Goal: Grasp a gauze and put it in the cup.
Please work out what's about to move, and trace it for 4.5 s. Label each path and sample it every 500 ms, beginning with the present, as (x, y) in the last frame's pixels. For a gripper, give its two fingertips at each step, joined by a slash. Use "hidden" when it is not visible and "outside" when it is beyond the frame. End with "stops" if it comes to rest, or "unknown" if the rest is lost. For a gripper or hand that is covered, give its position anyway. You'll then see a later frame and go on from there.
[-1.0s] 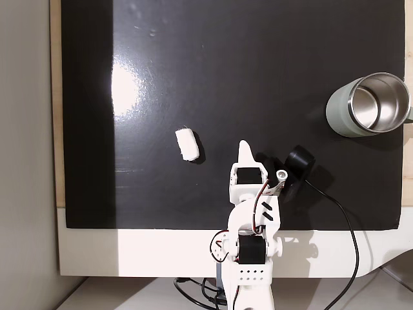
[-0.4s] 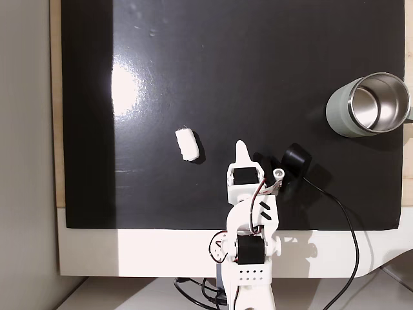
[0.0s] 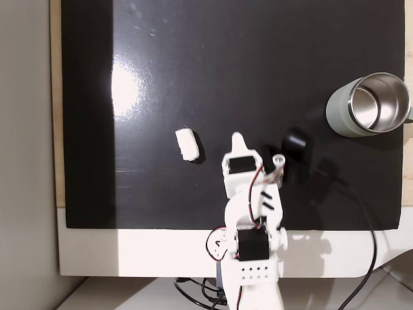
white gauze roll: (187, 144) hidden hidden hidden hidden hidden hidden hidden (365, 111) (369, 104)
gripper: (238, 133)/(238, 132) (206, 111)/(198, 102) (194, 155)/(168, 147) (197, 154)/(171, 147) (197, 149)/(176, 144) (197, 147)/(193, 145) (204, 128)/(199, 126) (332, 102)/(330, 96) (399, 114)/(399, 108) (402, 113)/(401, 102)

